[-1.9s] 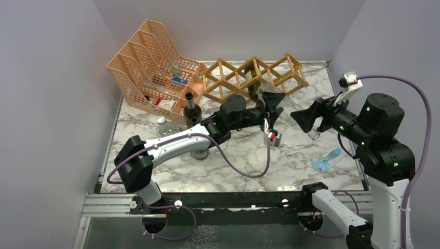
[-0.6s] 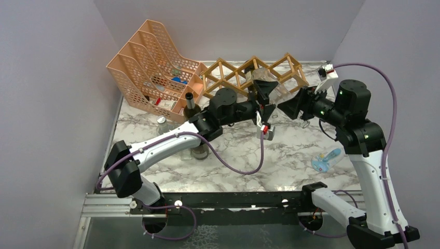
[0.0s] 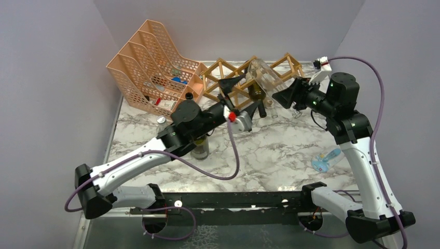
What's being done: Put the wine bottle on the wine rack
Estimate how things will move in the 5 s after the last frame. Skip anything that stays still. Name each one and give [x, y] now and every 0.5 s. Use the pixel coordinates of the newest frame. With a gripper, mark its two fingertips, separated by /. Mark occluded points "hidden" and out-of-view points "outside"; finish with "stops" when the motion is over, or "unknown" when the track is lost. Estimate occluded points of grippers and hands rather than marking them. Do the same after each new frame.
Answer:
clear glass bottle: [269, 80] [242, 99] [236, 119] [239, 116] [240, 111] [239, 106] [238, 100] [237, 96] stops
robot's left gripper: [246, 74]/[258, 100] [200, 65]/[227, 78] [190, 78]/[216, 88] [182, 84]/[208, 93] [174, 91]/[200, 99] [178, 94]/[203, 103] [180, 95]/[205, 105] stops
robot's right gripper: [274, 95]/[284, 94] [248, 111]/[258, 108] [242, 133]/[253, 130] [240, 129]/[252, 127] [240, 126]/[252, 125] [236, 121]/[248, 120] [233, 111]/[245, 111] [233, 104]/[244, 104] [231, 103]/[242, 102] [227, 101]/[244, 99] [226, 94]/[242, 93]

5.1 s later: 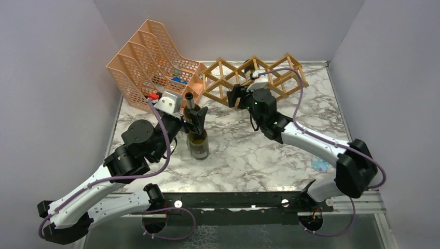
green wine bottle: [198, 141] [198, 141] [198, 141] [198, 141] [198, 141] [202, 145] [230, 139] [246, 139] [247, 147] [245, 154] [245, 154]
robot's left gripper: [182, 96]/[207, 107] [180, 97]/[205, 108] [184, 96]/[209, 107] [162, 84]/[190, 94] [158, 83]/[187, 92] [162, 85]/[190, 94] [200, 100]/[222, 117] [228, 131]/[239, 151] [241, 139]/[248, 161] [249, 149]/[248, 174] [251, 148]/[249, 172]
robot's right gripper: [228, 92]/[244, 90] [250, 106]/[266, 103] [232, 130]/[241, 121] [201, 134]/[208, 121] [190, 129]/[194, 121] [196, 128]/[198, 123] [231, 121]/[235, 117] [251, 121]/[255, 117] [249, 131]/[252, 126] [250, 144]/[251, 137] [251, 145]/[252, 138]

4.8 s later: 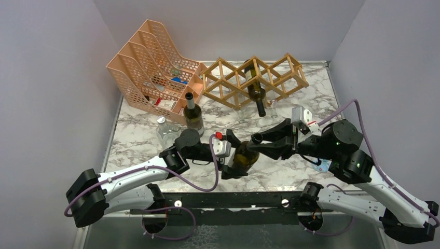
green wine bottle: [245, 156] [246, 152] [252, 139] [253, 113] [252, 101] [249, 102] [249, 102] [251, 103] [253, 105] [244, 112] [232, 119]
robot's left gripper: [250, 149]/[248, 173] [251, 149]/[250, 170] [250, 130]/[252, 151] [256, 93]/[257, 110] [258, 89]/[253, 100] [260, 95]/[252, 104] [258, 95]/[250, 104] [257, 86]/[250, 99] [226, 40]/[242, 63] [203, 51]/[229, 65] [190, 70]/[216, 79]
robot's right gripper: [250, 145]/[251, 138] [252, 144]/[253, 138] [265, 137]/[270, 117] [279, 115]/[290, 107] [272, 125]/[286, 120] [257, 137]/[268, 134] [255, 138]/[261, 136] [263, 129]/[269, 129] [261, 132]/[267, 132] [241, 143]/[246, 142] [233, 148]/[239, 147]

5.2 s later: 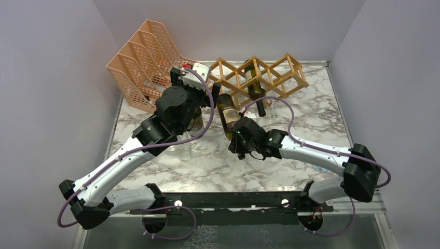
green wine bottle: [230, 119] [227, 113] [224, 105] [222, 94] [221, 88] stops
green wine bottle: [193, 117] [193, 117] [193, 117] [193, 117] [193, 117] [193, 117] [193, 117] [193, 117] [193, 117] [197, 120] [215, 129]
robot's left gripper: [190, 75]/[216, 84] [186, 76]/[212, 85] [186, 77]/[212, 86] [178, 79]/[205, 88] [179, 80]/[205, 89] [179, 80]/[205, 89] [179, 80]/[205, 89] [174, 78]/[201, 87] [161, 78]/[190, 83] [157, 79]/[186, 82] [163, 82]/[191, 86]
robot's right gripper: [230, 148]/[235, 147] [226, 142]/[231, 142] [222, 134]/[228, 134] [219, 119]/[224, 119] [218, 112]/[223, 113] [213, 107]/[224, 109] [214, 106]/[228, 108] [218, 103]/[231, 100] [187, 109]/[198, 99] [183, 102]/[187, 98] [200, 110]/[204, 105]

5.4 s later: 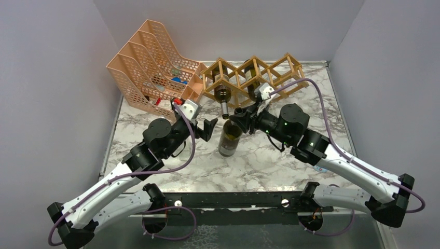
green wine bottle: [230, 136] [244, 144] [243, 142] [241, 139] [242, 134] [245, 125] [248, 116] [250, 111] [250, 113] [248, 111] [262, 93]
robot's left gripper: [197, 105]/[217, 119] [230, 127]/[240, 147] [242, 134]/[247, 154] [245, 130]/[249, 153] [245, 129]/[247, 150] [245, 111]/[248, 131] [252, 99]/[251, 113] [257, 100]/[252, 109] [258, 103]/[251, 112] [256, 102]/[249, 111] [256, 96]/[251, 109]
robot's right gripper: [230, 115]/[235, 111] [245, 121]/[249, 118] [246, 119]/[250, 115] [246, 120]/[250, 115] [250, 123]/[254, 114] [275, 118]/[284, 104] [271, 126]/[284, 117] [261, 143]/[274, 135] [256, 144]/[266, 139] [258, 142]/[264, 139] [266, 127]/[273, 125]

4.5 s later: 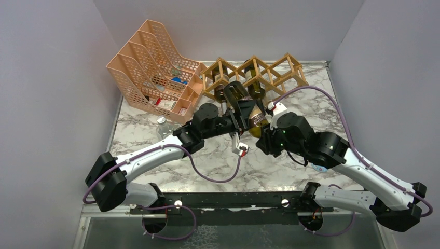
clear glass bottle: hidden [236, 94] [236, 94] [236, 94] [236, 94] [236, 94] [236, 94] [233, 93] [228, 92] stops
green wine bottle: [221, 86] [221, 86] [221, 86] [221, 86] [221, 86] [221, 86] [221, 86] [218, 86] [213, 85] stops
green wine bottle: [248, 111] [262, 93] [297, 74] [304, 99] [295, 111] [291, 110] [289, 105] [285, 98] [279, 91] [276, 85] [274, 80]
wooden lattice wine rack: [254, 81] [254, 81] [254, 81] [254, 81] [254, 81] [254, 81] [254, 81] [250, 80] [244, 78] stops
robot's left gripper: [256, 102]/[249, 111] [257, 96]/[250, 109] [235, 67]/[251, 88] [219, 88]/[241, 97] [212, 97]/[234, 106] [212, 99]/[233, 108] stops
robot's right gripper: [258, 142]/[264, 139] [266, 127]/[273, 125] [290, 106]/[297, 106] [297, 127]/[303, 128] [289, 137]/[295, 138] [287, 135]/[293, 136] [286, 132]/[292, 132] [287, 127]/[293, 126] [283, 117]/[289, 115] [282, 112]/[288, 111] [276, 103]/[282, 102]

